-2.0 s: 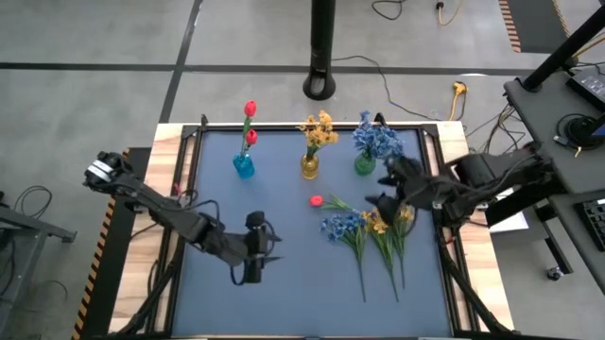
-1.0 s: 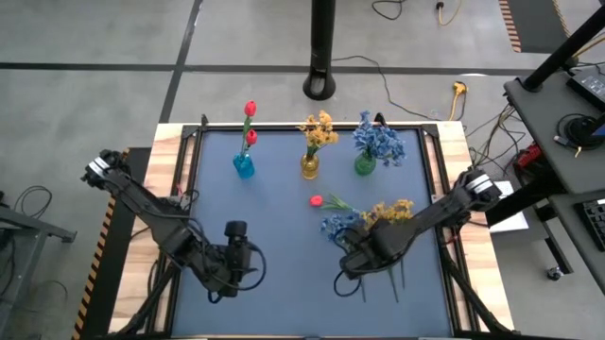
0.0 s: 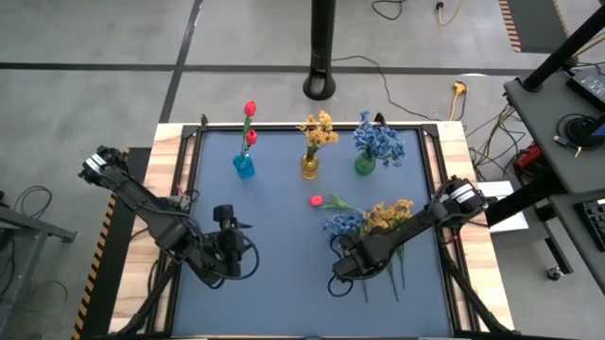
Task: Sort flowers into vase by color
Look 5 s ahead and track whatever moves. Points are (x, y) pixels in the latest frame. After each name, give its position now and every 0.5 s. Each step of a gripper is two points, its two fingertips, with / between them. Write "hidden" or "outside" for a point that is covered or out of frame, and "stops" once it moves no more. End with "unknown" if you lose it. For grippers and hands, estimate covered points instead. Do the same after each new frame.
blue flower sprig: (350, 240) (344, 246) (338, 238) (331, 231) (324, 229) (325, 234) (329, 241) (333, 248) (335, 245) (338, 241) (339, 238)
robot's left gripper: (252, 228)/(254, 243) (258, 233)/(260, 247) (261, 235)/(263, 247) (266, 238)/(267, 250) (277, 249)/(276, 262) (299, 243)/(298, 257) (325, 244)/(324, 261) (331, 249)/(330, 253) (326, 246)/(326, 247) (319, 232)/(319, 232) (320, 230)/(320, 230)
robot's right gripper: (352, 260)/(365, 247) (352, 257)/(356, 252) (350, 249)/(351, 248) (347, 228)/(348, 227) (329, 224)/(329, 223) (332, 239)/(332, 237) (325, 245)/(325, 242) (325, 246)/(325, 244) (326, 245)/(325, 236) (322, 241)/(324, 224) (315, 233)/(317, 218)

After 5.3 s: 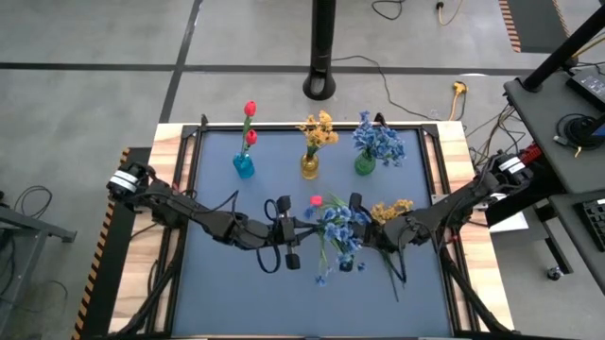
blue flower sprig: (339, 237) (344, 226) (357, 192) (371, 156) stops
robot's left gripper: (319, 227)/(320, 228) (316, 221)/(318, 230) (295, 204)/(298, 220) (280, 193)/(284, 208) stops
robot's right gripper: (315, 229)/(316, 222) (321, 220)/(321, 218) (354, 171)/(356, 170) (364, 148)/(365, 147) (369, 144)/(370, 143) (366, 142)/(367, 141) (362, 143)/(364, 142) (361, 144)/(363, 143) (363, 147)/(365, 146) stops

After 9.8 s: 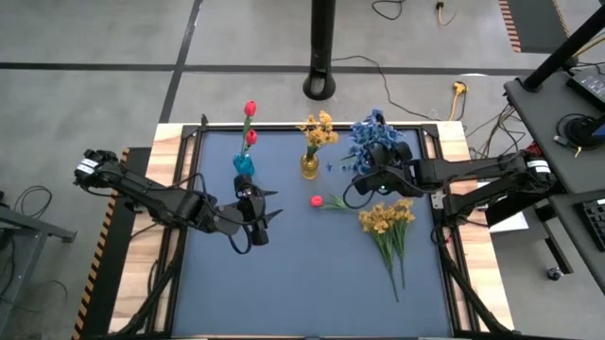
yellow flower sprig: (383, 241) (383, 241) (383, 241) (383, 241) (383, 241) (382, 241) (372, 247) (379, 243) (386, 237) (389, 234) (358, 230)
yellow flower sprig: (400, 232) (400, 232) (400, 232) (400, 232) (400, 232) (399, 233) (391, 238) (387, 232) stops
robot's left gripper: (278, 194)/(282, 208) (278, 194)/(282, 208) (278, 194)/(282, 209) (276, 194)/(280, 209) (277, 194)/(281, 209) (277, 194)/(281, 209) (277, 194)/(281, 209) (276, 194)/(281, 209) (276, 194)/(281, 209) (276, 194)/(281, 209) (282, 207)/(284, 223)
robot's right gripper: (360, 162)/(373, 153) (362, 166)/(376, 156) (370, 174)/(383, 165) (377, 220)/(387, 211) (379, 248)/(391, 238) (377, 253)/(388, 243) (366, 257)/(373, 250) (377, 249)/(378, 249) (385, 242)/(386, 241) (392, 239)/(393, 238) (356, 241)/(356, 240)

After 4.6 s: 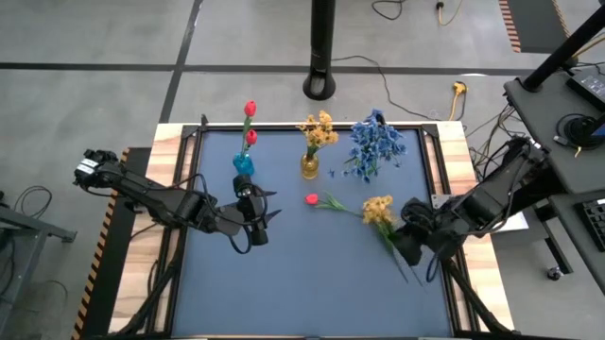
yellow flower sprig: (389, 233) (350, 229) (319, 202) (302, 167) (307, 142) (308, 140) (311, 137) (311, 139) (310, 141) stops
robot's left gripper: (276, 194)/(281, 209) (284, 210)/(284, 226) (276, 208)/(277, 223) (268, 208)/(269, 222) (265, 203)/(267, 217) stops
robot's right gripper: (389, 238)/(389, 237) (347, 237)/(347, 236) (311, 207)/(311, 205) (298, 163)/(299, 161) (302, 141)/(303, 140) (304, 136)/(306, 135) (306, 136)/(307, 135) (305, 140)/(306, 139) (303, 144)/(304, 144) stops

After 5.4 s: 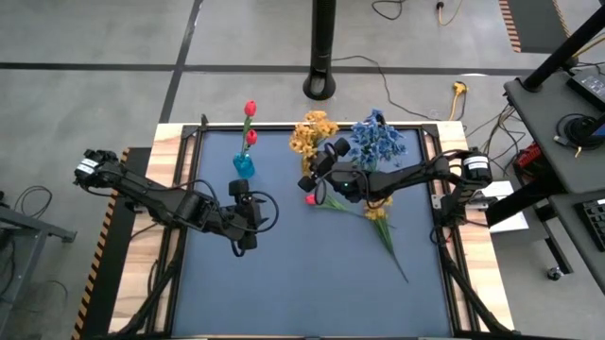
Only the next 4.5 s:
robot's right gripper: (306, 149)/(307, 148) (306, 149)/(307, 149) (307, 149)/(308, 148) (307, 150)/(308, 149) (303, 156)/(310, 148) (301, 163)/(311, 153) (302, 168)/(312, 157) (302, 187)/(312, 174) (313, 226)/(319, 213) (357, 257)/(365, 248)

